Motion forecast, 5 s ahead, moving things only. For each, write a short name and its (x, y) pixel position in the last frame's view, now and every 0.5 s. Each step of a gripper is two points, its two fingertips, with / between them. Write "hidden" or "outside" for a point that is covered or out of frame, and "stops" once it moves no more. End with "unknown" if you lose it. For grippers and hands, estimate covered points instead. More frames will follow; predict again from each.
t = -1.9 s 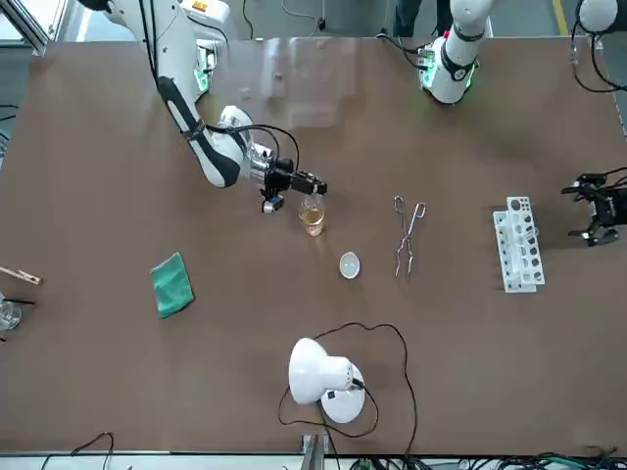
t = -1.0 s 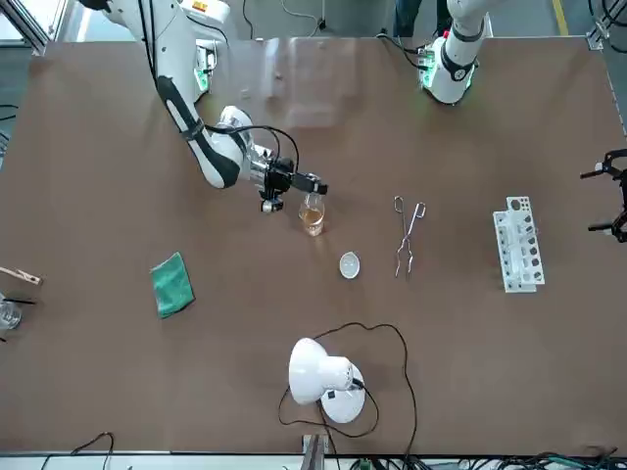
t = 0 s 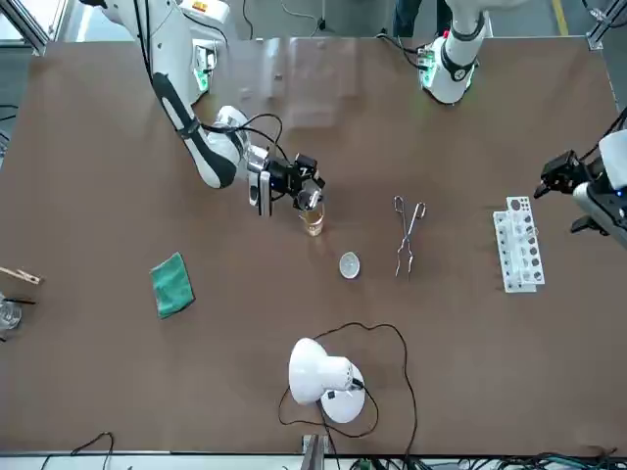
small clear glass beaker: (310, 198) (302, 197) (284, 198) (250, 201) (205, 203) (180, 202) (174, 203) (169, 204) stops
left gripper: (323, 186)/(315, 205) (315, 188)/(304, 211) (297, 190)/(288, 214) (262, 194)/(256, 217) (218, 196)/(214, 217) (192, 194)/(189, 216) (187, 195)/(184, 216) (181, 197)/(178, 217) stops
right gripper: (535, 197)/(571, 231) (536, 202)/(578, 227) (537, 206)/(581, 220) (539, 201)/(584, 207) (545, 197)/(592, 200) (545, 193)/(592, 196) stops

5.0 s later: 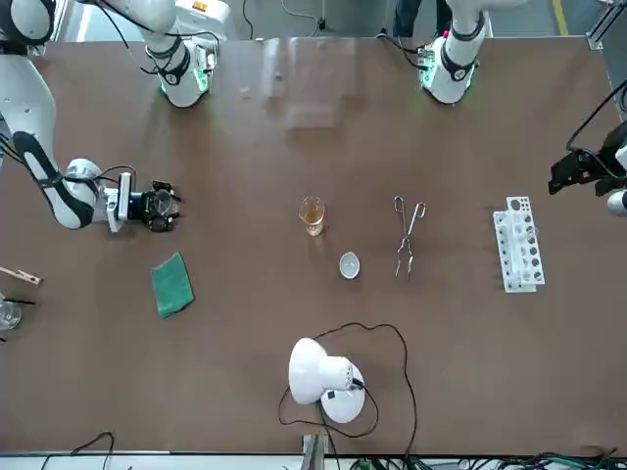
left gripper: (181, 198)/(178, 217) (181, 194)/(180, 221) (180, 191)/(181, 224) (178, 189)/(178, 223) (175, 186)/(175, 221) (172, 184)/(171, 219) (167, 183)/(167, 219) (158, 180)/(158, 219) (149, 175)/(149, 219) (148, 176)/(146, 222) (150, 186)/(137, 223)
right gripper: (550, 193)/(597, 195) (547, 198)/(594, 199) (545, 203)/(591, 204) (542, 205)/(588, 206) (540, 208)/(586, 209) stops

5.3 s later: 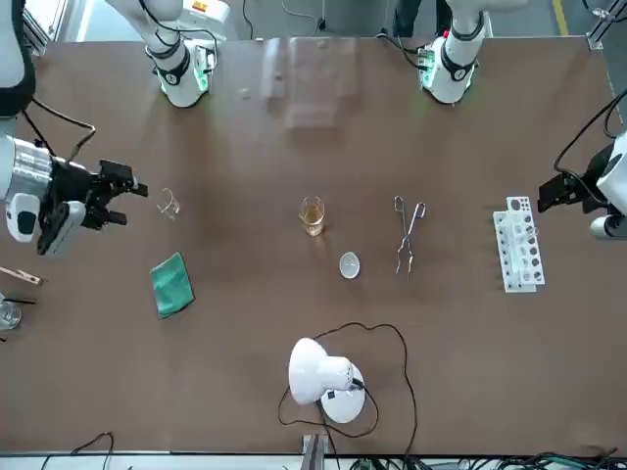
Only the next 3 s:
left gripper: (147, 193)/(126, 220) (150, 199)/(122, 218) (125, 196)/(92, 208) (101, 193)/(63, 197) (82, 189)/(40, 187) (80, 176)/(38, 174) (78, 171)/(36, 170)
right gripper: (539, 211)/(584, 211) (540, 211)/(586, 211) (544, 206)/(591, 205) (549, 201)/(596, 199) (552, 196)/(600, 194) stops

